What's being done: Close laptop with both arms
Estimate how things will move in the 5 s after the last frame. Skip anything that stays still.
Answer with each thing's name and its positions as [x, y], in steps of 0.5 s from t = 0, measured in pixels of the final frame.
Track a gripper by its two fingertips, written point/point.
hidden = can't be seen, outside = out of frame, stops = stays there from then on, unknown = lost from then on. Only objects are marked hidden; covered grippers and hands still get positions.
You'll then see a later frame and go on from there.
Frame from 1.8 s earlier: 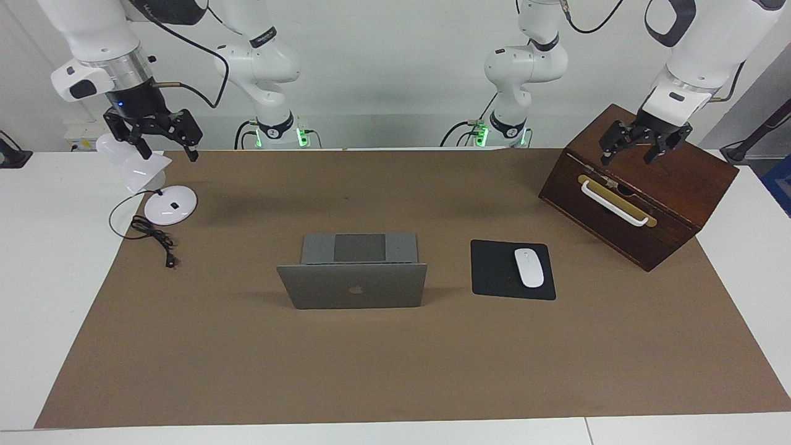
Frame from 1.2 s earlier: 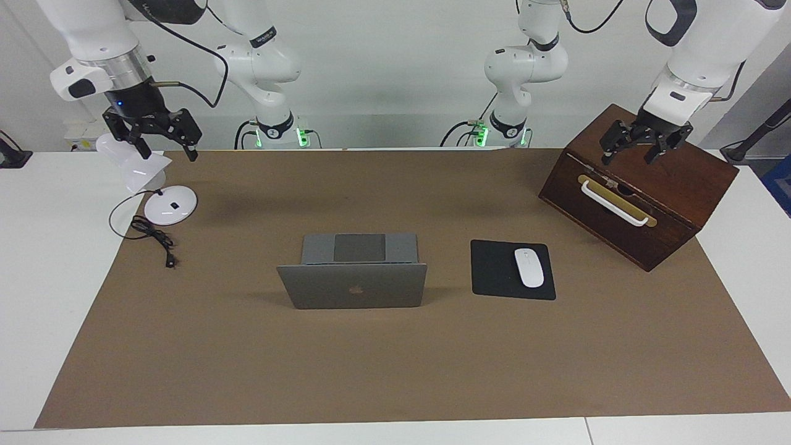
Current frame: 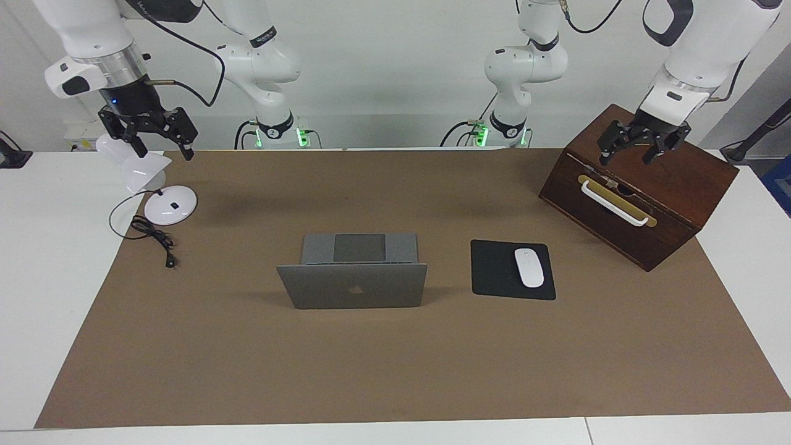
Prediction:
robot's left gripper: [606, 162]/[646, 160] [606, 162]/[646, 160] [610, 164]/[639, 163] [630, 170]/[630, 170] [638, 179]/[638, 179] [633, 201]/[633, 201] [597, 218]/[597, 218] [550, 228]/[550, 228] [498, 229]/[498, 229] [457, 235]/[458, 235] [436, 230]/[436, 231]
robot's right gripper: [146, 155]/[188, 158] [143, 155]/[185, 158] [137, 154]/[179, 157] [137, 154]/[179, 158] [136, 155]/[179, 158] [137, 161]/[172, 164] [144, 186]/[145, 186] [134, 248]/[134, 248] [126, 300]/[127, 300] [141, 349]/[141, 349] [185, 364]/[185, 364]

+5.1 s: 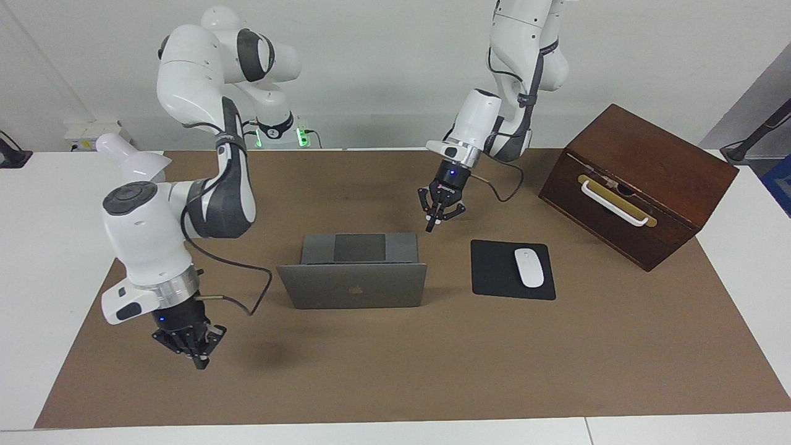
robot's left gripper: [430, 232]/[430, 232] [415, 243]/[415, 243] stops
robot's right gripper: [200, 365]/[200, 365] [257, 362]/[258, 362] [273, 359]/[274, 359] [304, 325]/[305, 325] [318, 295]/[318, 295] [329, 276]/[330, 276] [328, 270]/[328, 270] [328, 272]/[329, 272] [331, 280]/[331, 281] [332, 285]/[333, 285] [334, 289]/[334, 290]

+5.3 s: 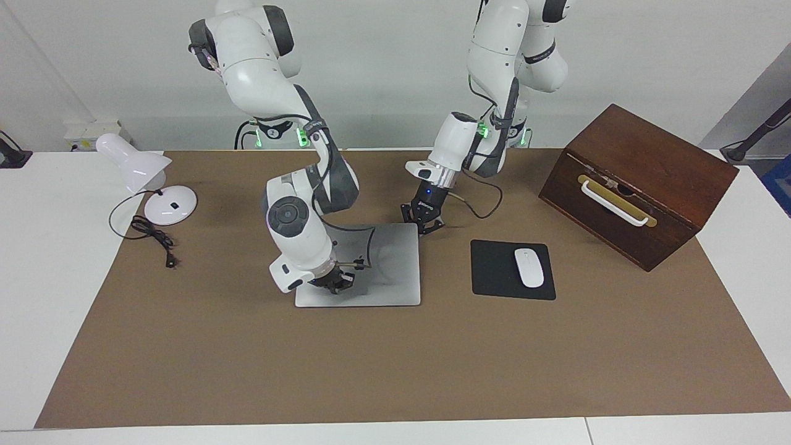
robot's left gripper: [410, 245]/[411, 245] [410, 245]/[411, 245] [411, 245]/[411, 245] [413, 246]/[413, 246] [415, 245]/[415, 246] [417, 234]/[418, 235] [421, 225]/[422, 225] [442, 208]/[442, 208] [475, 195]/[475, 195] [519, 183]/[528, 185] [556, 181]/[589, 183]
robot's right gripper: [334, 291]/[335, 291] [334, 291]/[335, 291] [294, 262]/[294, 262] [183, 236]/[191, 235] [94, 212]/[144, 211] [137, 200]/[182, 201] [167, 183]/[211, 182] [200, 174]/[245, 169] [202, 175]/[247, 169] [187, 177]/[231, 174] [187, 177]/[231, 174]

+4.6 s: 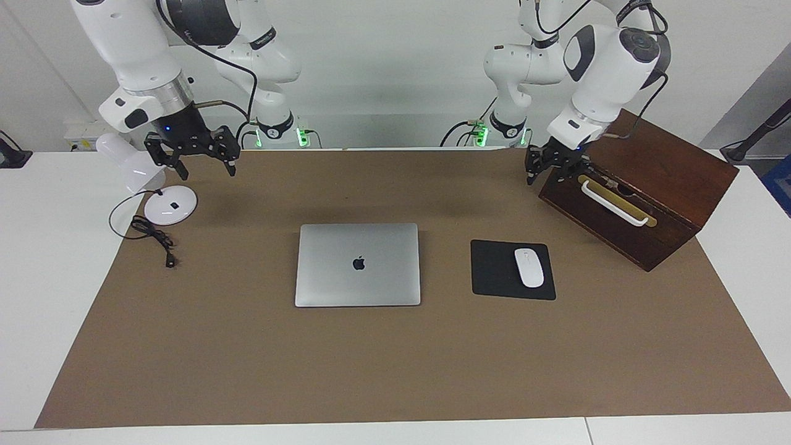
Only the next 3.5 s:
robot's left gripper: [530, 183]/[547, 185] [568, 181]/[600, 181] [605, 176]/[636, 174] [618, 168]/[653, 166] [596, 181]/[634, 181] [594, 181]/[632, 180] [596, 179]/[634, 178] [600, 174]/[638, 173]

